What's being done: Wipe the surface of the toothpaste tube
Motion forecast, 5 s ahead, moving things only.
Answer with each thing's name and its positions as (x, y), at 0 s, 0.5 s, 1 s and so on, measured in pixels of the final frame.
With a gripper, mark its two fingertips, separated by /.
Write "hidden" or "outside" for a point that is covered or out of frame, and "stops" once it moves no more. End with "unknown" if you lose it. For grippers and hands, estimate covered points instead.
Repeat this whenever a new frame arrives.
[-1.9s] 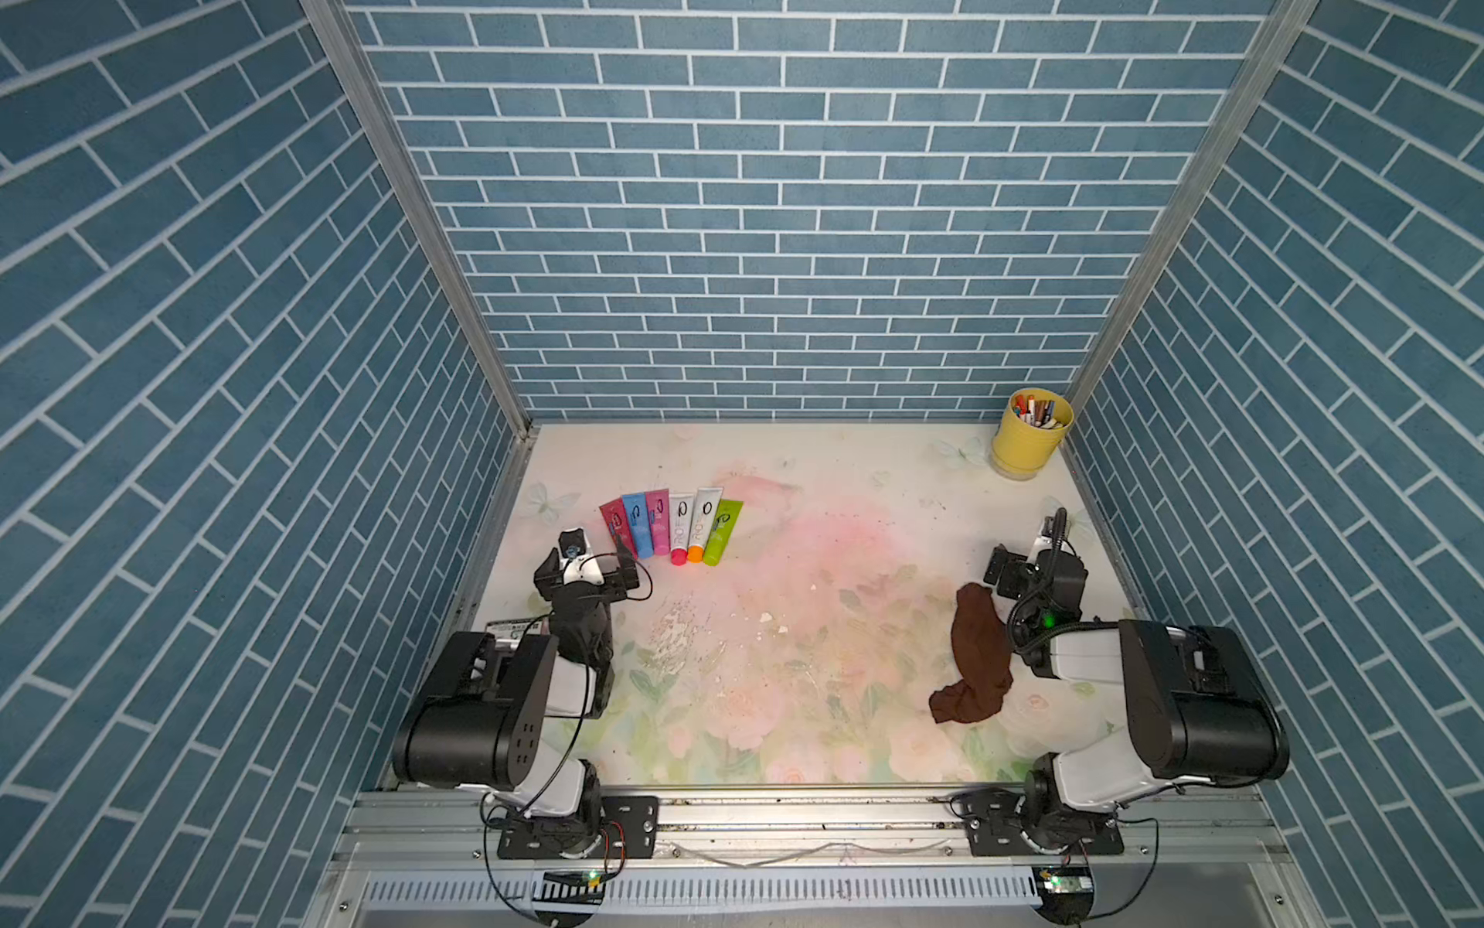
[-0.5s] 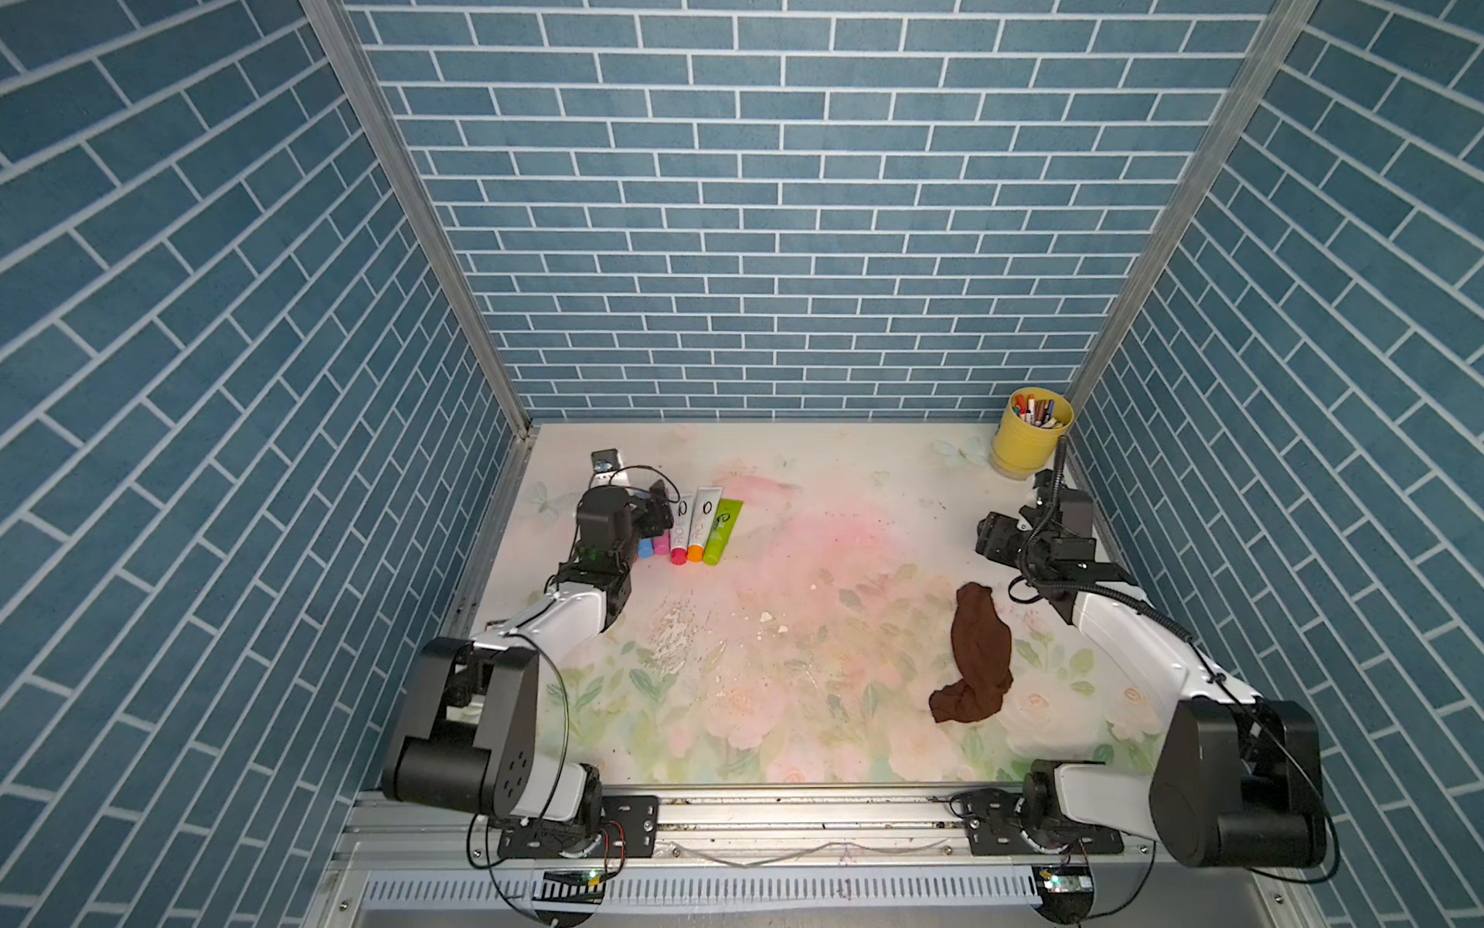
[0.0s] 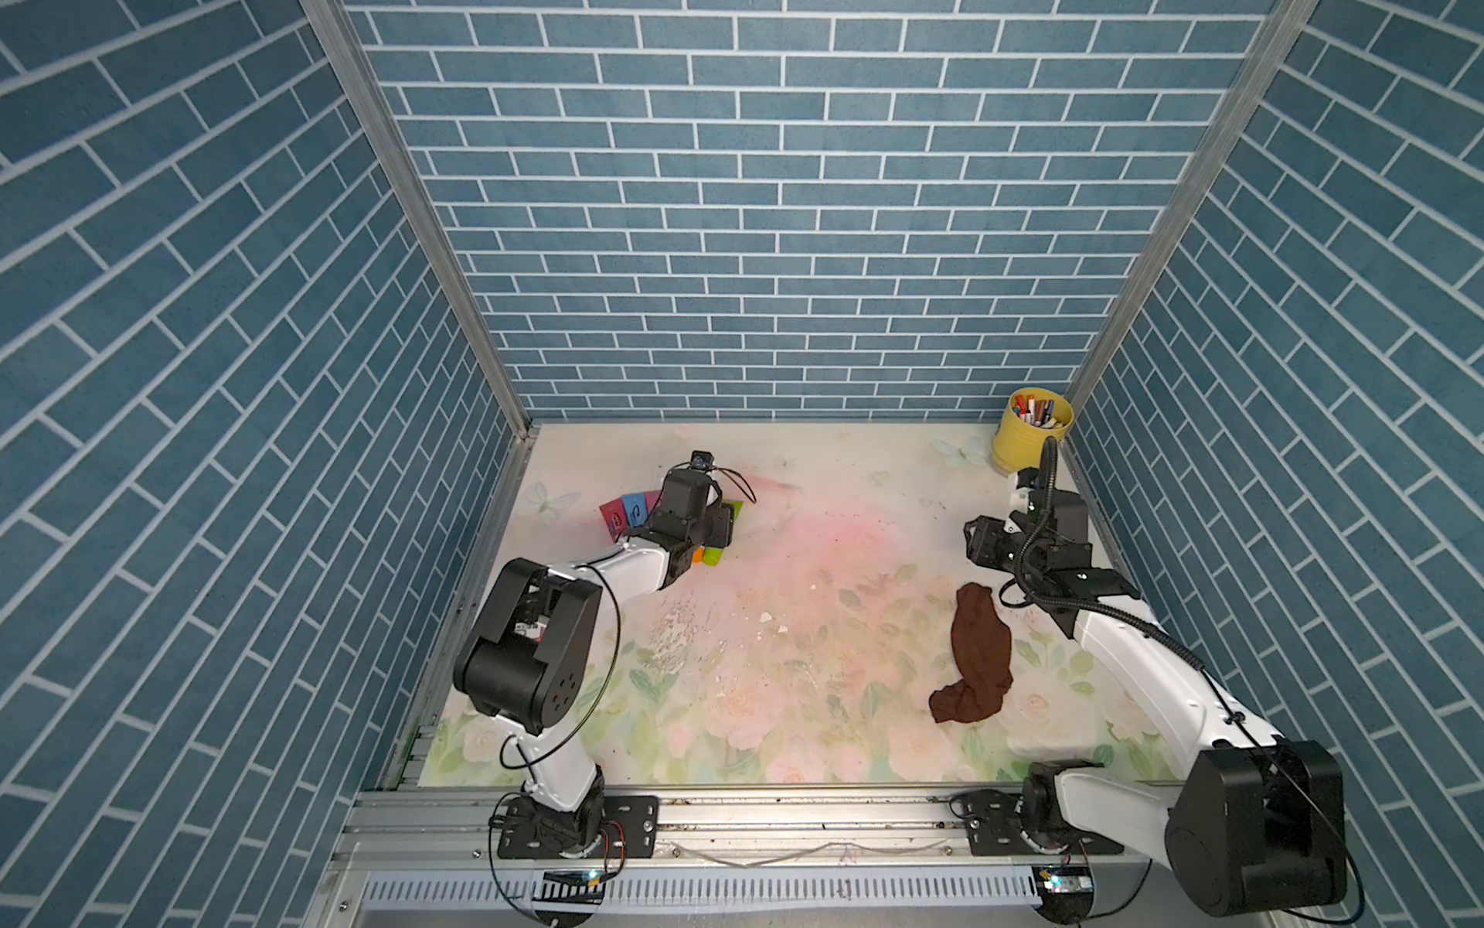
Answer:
green toothpaste tube: (723, 531) hidden hidden hidden (819, 575) (819, 586) (819, 594) (819, 594) (822, 595) (827, 603) (831, 609)
brown cloth: (976, 657) (976, 657) (976, 657) (976, 657) (976, 657) (976, 657) (975, 657) (965, 651) (931, 623) (900, 603) (877, 593)
robot's left gripper: (697, 507)/(730, 512) (706, 532)/(732, 537) (712, 548)/(738, 554) (748, 563)/(764, 568) (797, 604)/(812, 612) (787, 625)/(813, 640) (781, 628)/(811, 646) (779, 628)/(808, 647) (784, 625)/(804, 640) (797, 618)/(811, 629) (805, 624)/(817, 635)
robot's right gripper: (966, 526)/(995, 533) (961, 530)/(988, 536) (960, 532)/(987, 537) (966, 531)/(992, 537) (976, 579)/(999, 585) (970, 635)/(999, 644) (964, 673)/(987, 680) (967, 658)/(969, 659) (911, 581)/(913, 582) (877, 550)/(879, 551) (852, 587)/(853, 587)

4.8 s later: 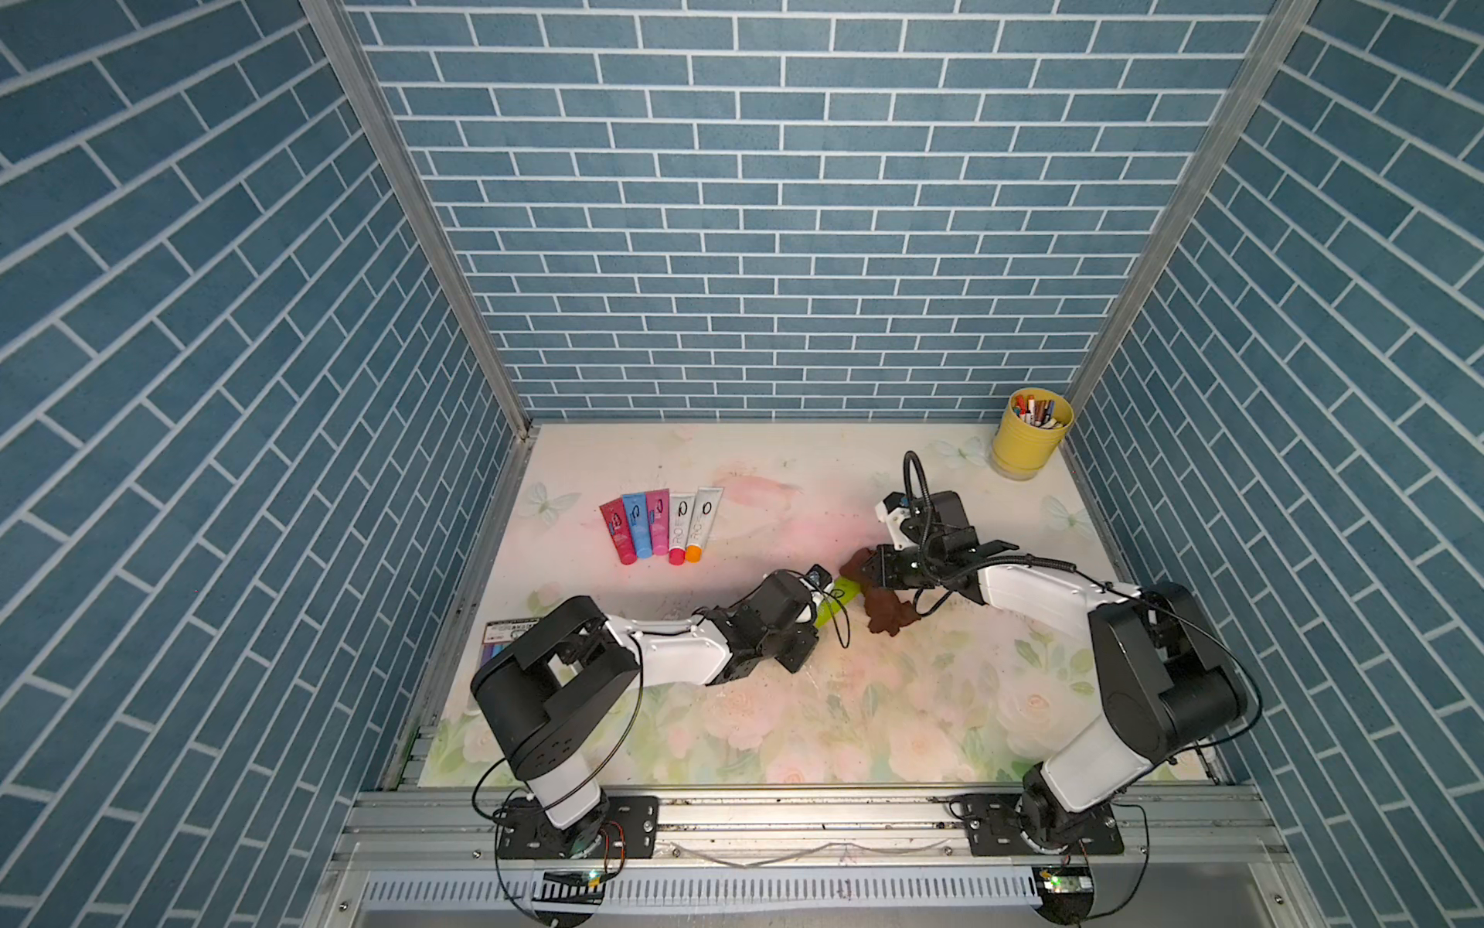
robot's right gripper: (860, 569)/(861, 569) (847, 592)/(849, 592) (827, 596)/(829, 596) (851, 583)/(853, 583) (847, 598)/(849, 598) (835, 614)/(836, 614) (874, 607)/(875, 608) (842, 629)/(843, 629) (844, 602)/(846, 602) (837, 603)/(838, 603) (858, 588)/(859, 589)

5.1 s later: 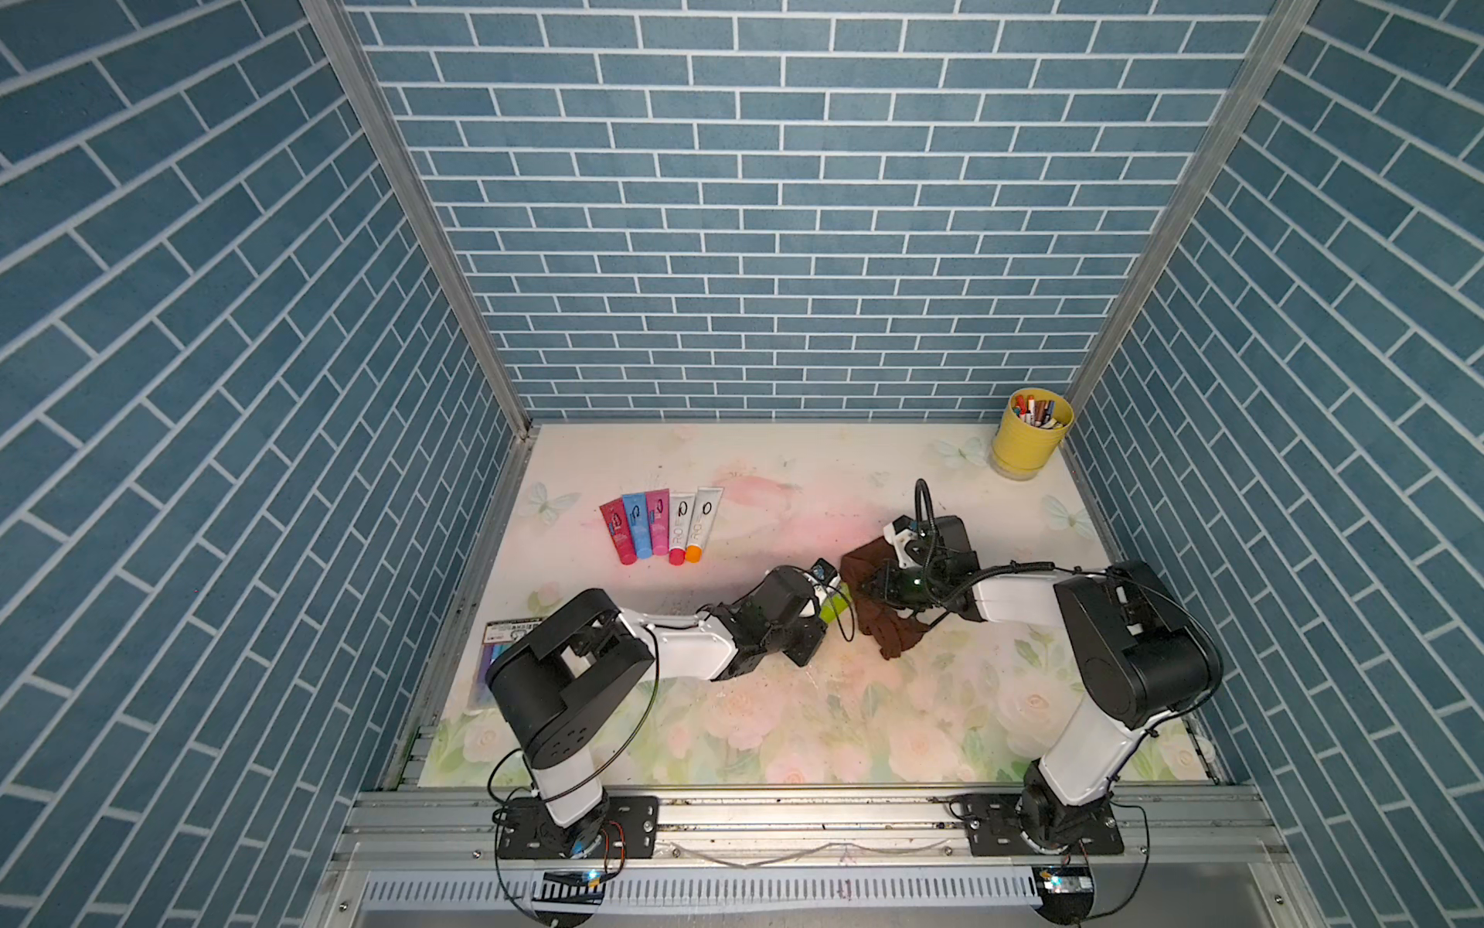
brown cloth: (883, 596) (914, 596) (915, 599) stops
robot's left gripper: (812, 619)/(825, 629) (808, 633)/(821, 643) (830, 621)/(857, 639) (817, 604)/(829, 609) (821, 617)/(834, 622) (833, 619)/(842, 623) (804, 599)/(809, 601) (796, 595)/(806, 601) (803, 598)/(833, 619) (778, 616)/(806, 634) (799, 628)/(813, 639)
robot's right gripper: (862, 586)/(864, 587) (919, 585)/(921, 585) (926, 589)/(927, 589) (924, 591)/(926, 591) (921, 591)/(922, 592) (918, 591)/(920, 592) (917, 591)/(919, 592) (916, 591)/(918, 592) (916, 592)/(918, 592) (915, 587)/(916, 588) (898, 588)/(900, 588)

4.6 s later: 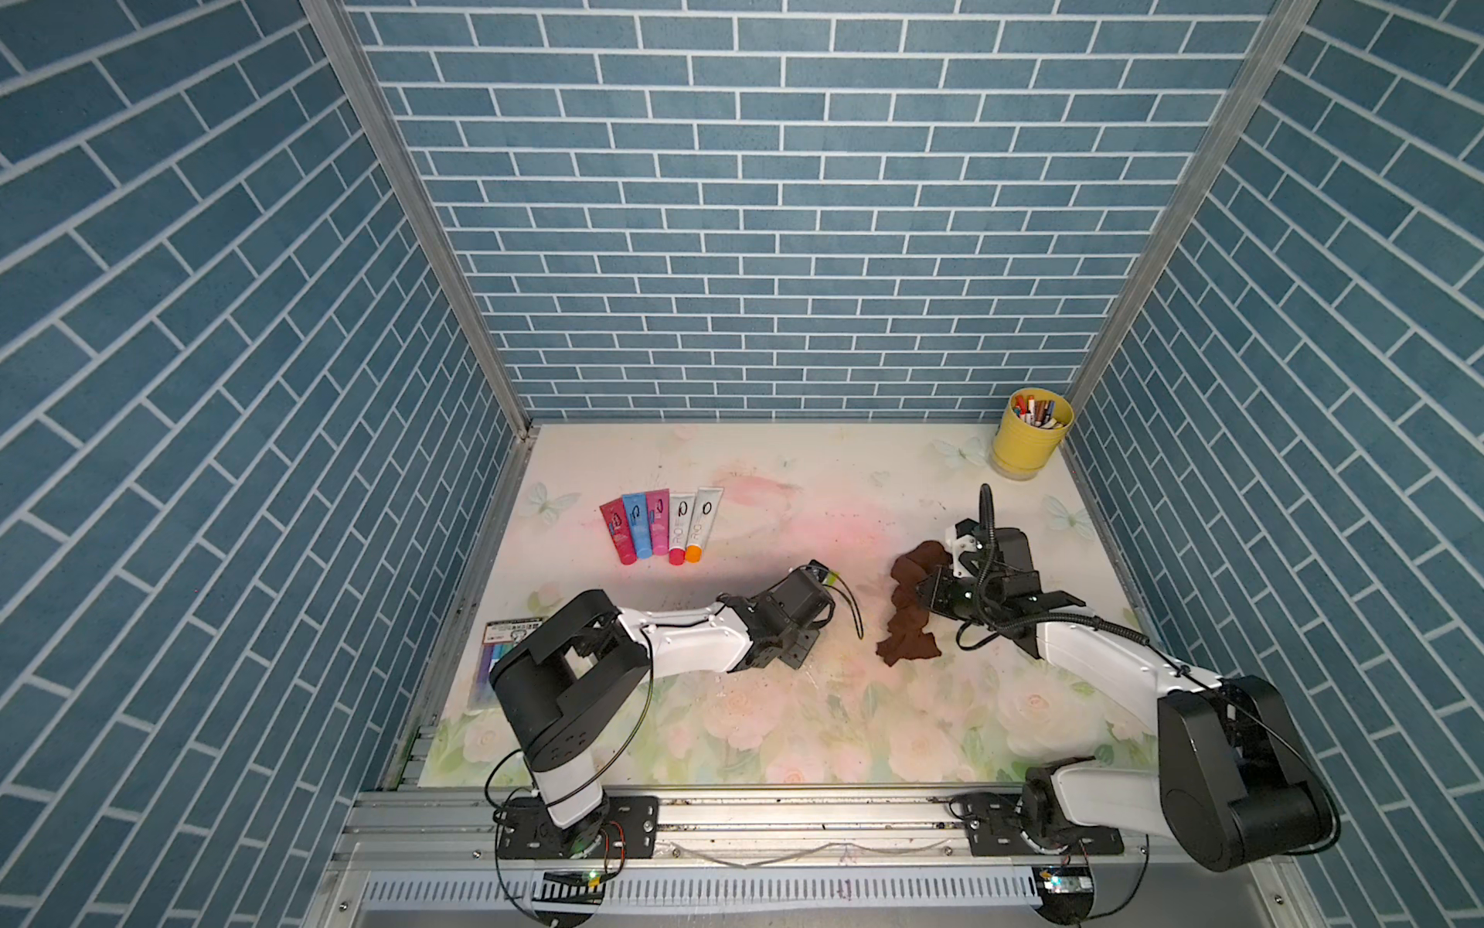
green toothpaste tube: (819, 599) (827, 607) (835, 615) (842, 622) hidden hidden (846, 622) (845, 623) (844, 624) (841, 623) (830, 607)
brown cloth: (916, 603) (904, 608) (893, 613) (881, 620) (874, 630) (884, 623) stops
robot's left gripper: (782, 620)/(803, 634) (805, 632)/(819, 644) (814, 635)/(827, 648) (814, 636)/(827, 648) (819, 635)/(832, 648) (822, 633)/(835, 645) (825, 637)/(838, 649) (825, 640)/(838, 652) (826, 640)/(838, 651) (824, 637)/(837, 649) (786, 634)/(801, 644)
robot's right gripper: (914, 587)/(916, 588) (886, 585)/(887, 586) (876, 593)/(878, 593) (861, 604)/(863, 604) (835, 630)/(837, 630) (877, 613)/(879, 613) (867, 605)/(869, 605) (841, 614)/(843, 614) (845, 615)/(847, 615) (873, 597)/(875, 597) (910, 615)/(912, 616)

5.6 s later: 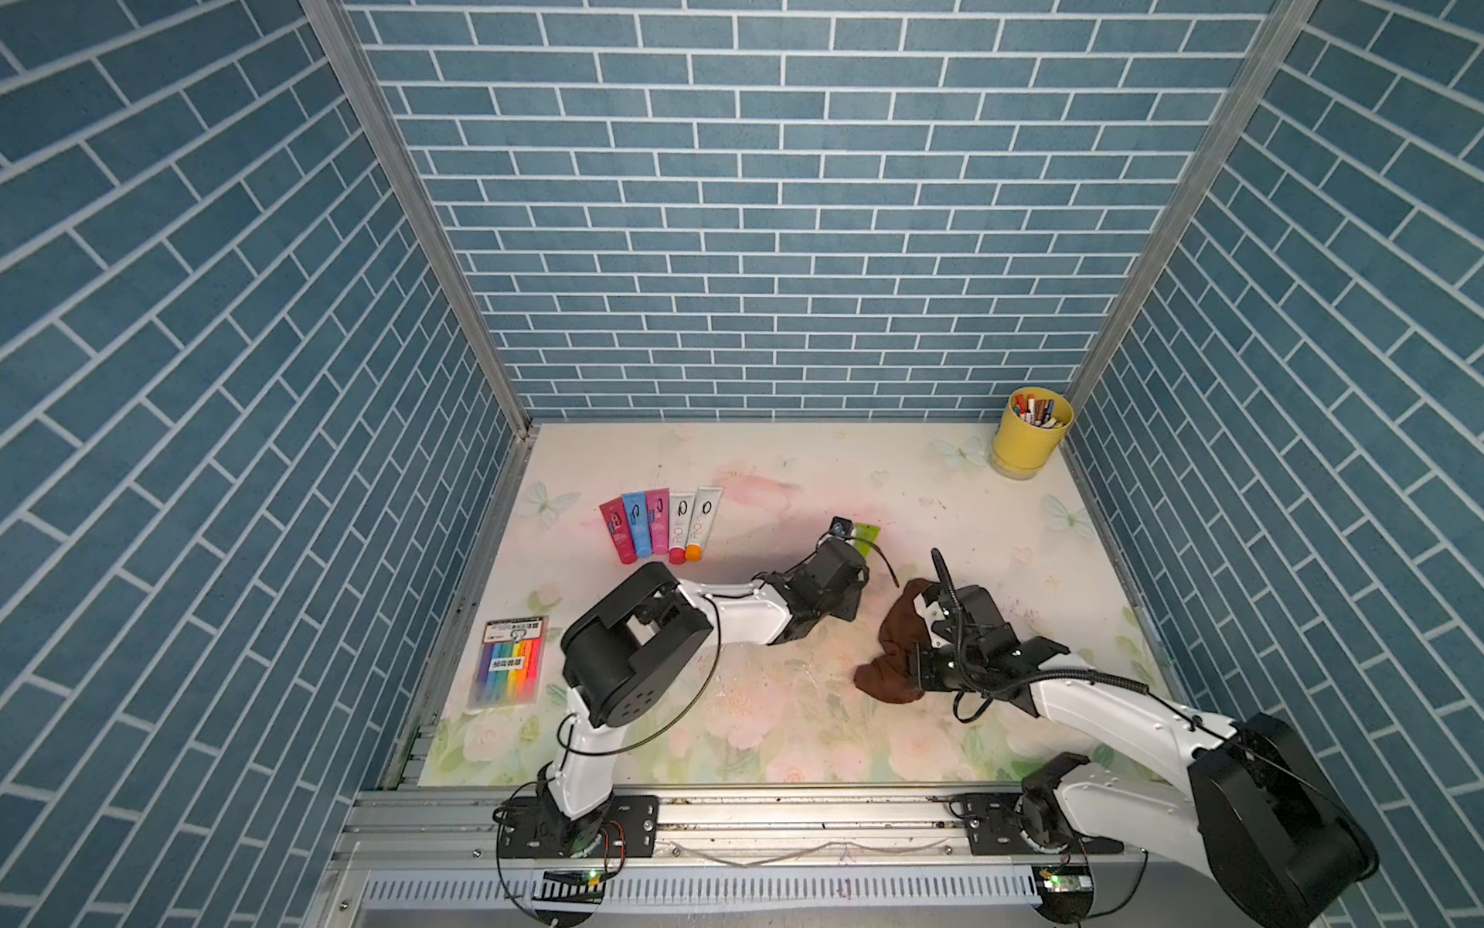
green toothpaste tube: (856, 554) (904, 527) hidden hidden hidden (907, 534) stops
white toothpaste tube with orange cap: (703, 524) (703, 524) (703, 524) hidden hidden hidden hidden hidden hidden hidden (805, 598)
robot's left gripper: (835, 577)/(851, 583) (886, 548)/(902, 551) (901, 544)/(928, 548) (885, 547)/(915, 552) (775, 493)/(809, 498) (697, 518)/(728, 522) (688, 529)/(711, 532) (691, 535)/(713, 538) (701, 549)/(719, 551) (734, 582)/(749, 586) (768, 639)/(783, 647)
robot's right gripper: (901, 668)/(904, 669) (897, 677)/(899, 677) (895, 676)/(897, 677) (896, 677)/(897, 677) (899, 636)/(901, 635) (911, 640)/(916, 641) (906, 647)/(914, 647) (904, 636)/(930, 637) (911, 624)/(946, 626) (912, 642)/(947, 643) (900, 661)/(938, 660)

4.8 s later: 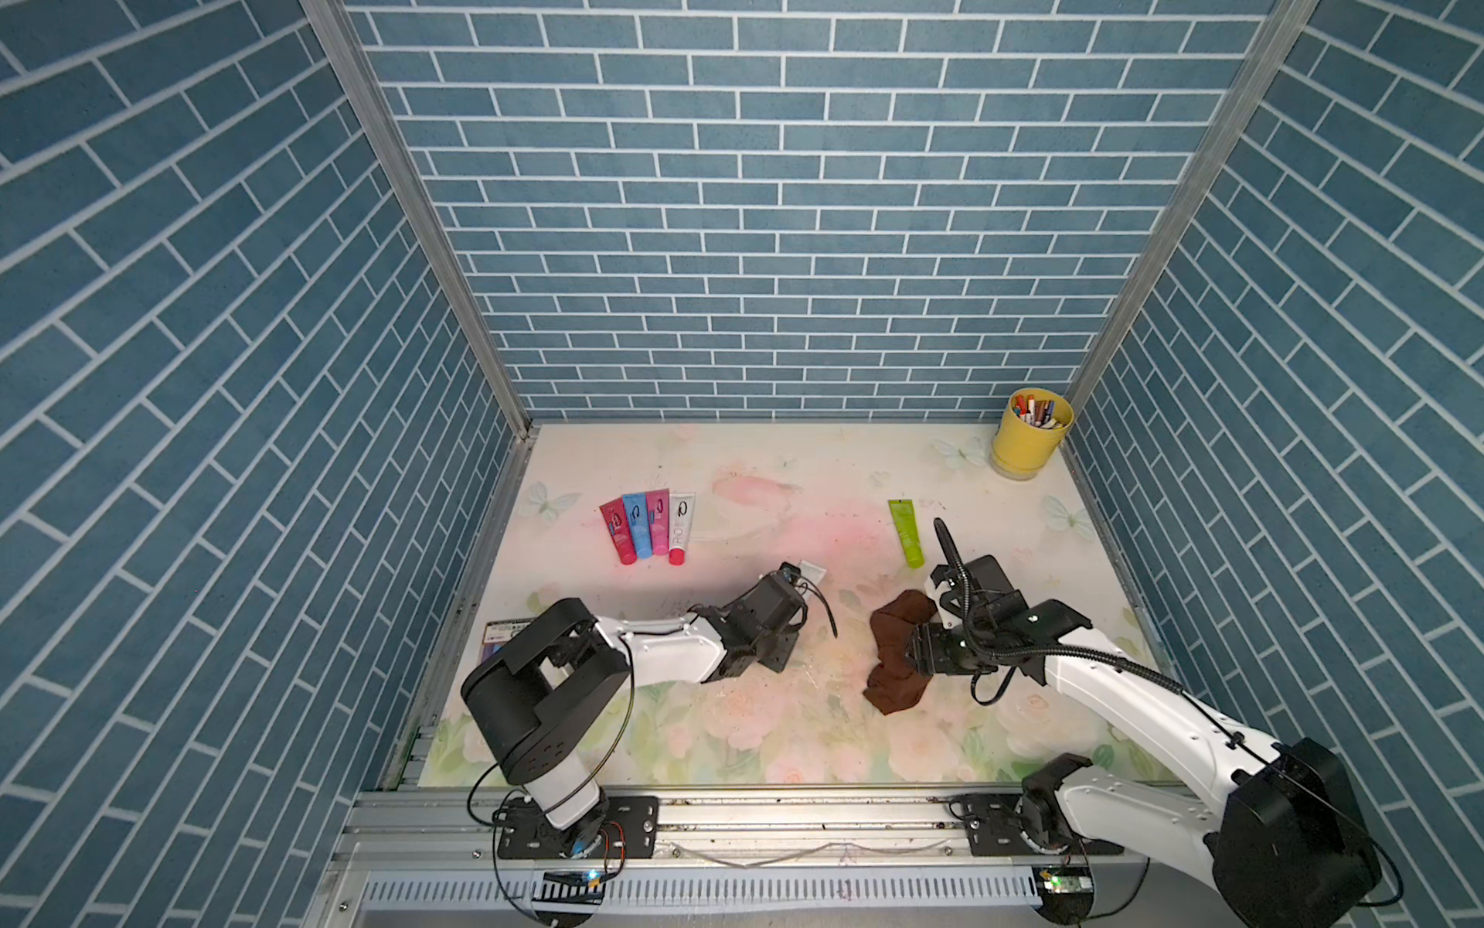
white toothpaste tube with orange cap: (800, 592) (813, 607) (829, 620) (837, 624) stops
brown cloth: (902, 650) (904, 648) (902, 638) (890, 628) (873, 623) (873, 617) (876, 610) (865, 614) (862, 617) (877, 627) (866, 647)
robot's left gripper: (768, 627)/(783, 634) (773, 644)/(787, 653) (789, 660)/(802, 671) (799, 661)/(812, 673) (800, 651)/(813, 663) (795, 648)/(808, 659) (804, 650)/(817, 662) (804, 651)/(817, 663) (805, 653)/(817, 665) stops
robot's right gripper: (905, 655)/(941, 655) (899, 656)/(917, 656) (925, 610)/(928, 609) (868, 618)/(871, 617) (847, 612)/(849, 612) (823, 626)/(825, 626) (861, 592)/(863, 593) (834, 603)/(836, 602) (830, 612)/(832, 611) (878, 612)/(881, 612) (842, 657)/(844, 657)

